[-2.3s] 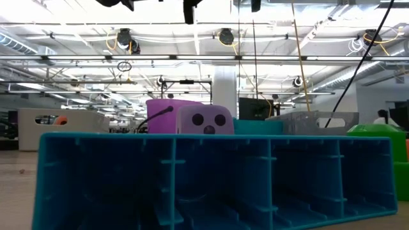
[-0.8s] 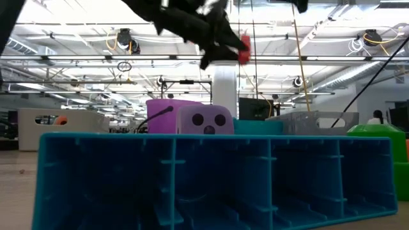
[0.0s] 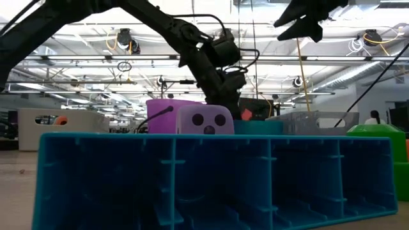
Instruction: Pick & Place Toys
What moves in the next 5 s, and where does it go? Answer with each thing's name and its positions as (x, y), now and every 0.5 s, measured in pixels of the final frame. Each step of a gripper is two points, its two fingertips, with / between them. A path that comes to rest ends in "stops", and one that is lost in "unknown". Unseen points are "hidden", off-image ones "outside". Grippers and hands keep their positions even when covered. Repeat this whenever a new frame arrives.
robot's left gripper: (236, 127)/(241, 124) (232, 124)/(243, 118) (238, 27)/(242, 6) outside outside outside outside outside outside outside outside
robot's right gripper: (275, 27)/(278, 39) (271, 24)/(274, 36) (262, 1)/(265, 17) outside outside outside outside outside outside outside (401, 115)/(401, 115)

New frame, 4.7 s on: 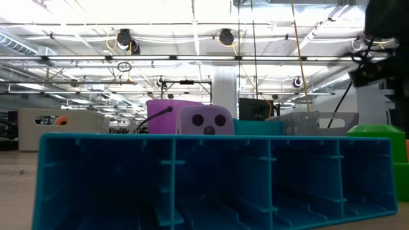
robot's right gripper: outside (398, 109)/(398, 109) (348, 81)/(349, 86) (288, 12)/(290, 40) (273, 10)/(275, 31) (311, 82)/(317, 81) (358, 114)/(363, 100) (383, 126)/(384, 109) (396, 135)/(394, 117) (401, 139)/(400, 126) (390, 126)/(390, 126)

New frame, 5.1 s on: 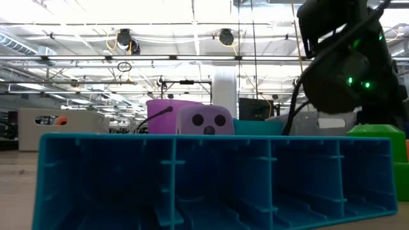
blue toy block: hidden (383, 91) hidden hidden hidden hidden hidden hidden hidden (229, 31) (244, 83)
robot's left gripper: outside outside outside outside outside outside outside outside outside (238, 48)/(241, 37) (247, 103)/(253, 98)
robot's right gripper: (388, 122)/(388, 121) (372, 79)/(372, 79) outside outside outside outside outside outside outside outside outside

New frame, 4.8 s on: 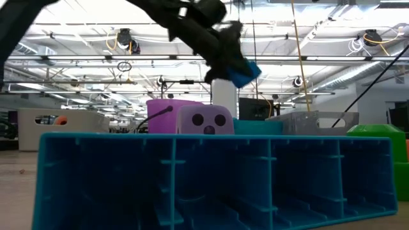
blue toy block: (243, 73) (245, 99) (247, 117) hidden hidden hidden hidden hidden hidden hidden hidden
robot's left gripper: (247, 83)/(252, 76) (248, 121)/(254, 117) (248, 122)/(257, 115) (243, 47)/(249, 34) outside outside outside outside outside outside outside
robot's right gripper: outside outside/(284, 4) outside/(286, 9) outside/(286, 8) (286, 0)/(287, 10) outside outside outside/(395, 44) (396, 96)/(391, 100) (408, 128)/(399, 133) (403, 156)/(398, 156)

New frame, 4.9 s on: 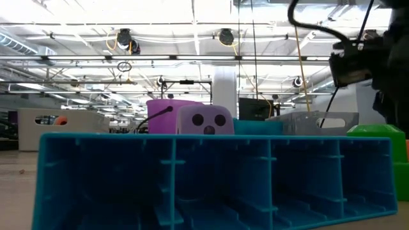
blue toy block: hidden hidden (296, 47) (262, 68) (254, 102) (253, 121) hidden hidden hidden hidden hidden
robot's left gripper: outside outside outside outside outside outside outside outside outside (215, 26)/(222, 11) (232, 34)/(242, 18)
robot's right gripper: (407, 153)/(400, 154) (363, 139)/(363, 142) (285, 43)/(289, 54) (252, 63)/(258, 69) (248, 106)/(255, 109) (250, 115)/(261, 118) (232, 79)/(244, 89) (234, 31)/(241, 49) (253, 15)/(257, 33) (285, 24)/(285, 38) (328, 41)/(323, 55)

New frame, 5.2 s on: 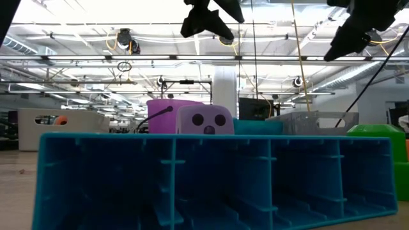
large purple die: (205, 134) (205, 134) (205, 134) (205, 134) (205, 134) (205, 134) (205, 134) (204, 133) (200, 133) (198, 132) (197, 132)
robot's left gripper: (231, 38)/(241, 22) (198, 62)/(216, 38) (198, 57)/(215, 27) (193, 73)/(209, 52) (182, 89)/(193, 72) (186, 97)/(194, 77) (191, 116)/(198, 95) (197, 124)/(205, 102) (192, 129)/(197, 106) (190, 134)/(196, 109) (191, 129)/(195, 113)
robot's right gripper: (332, 46)/(326, 59) (330, 51)/(323, 64) (332, 50)/(325, 65) (325, 41)/(322, 60) (315, 34)/(314, 54) stops

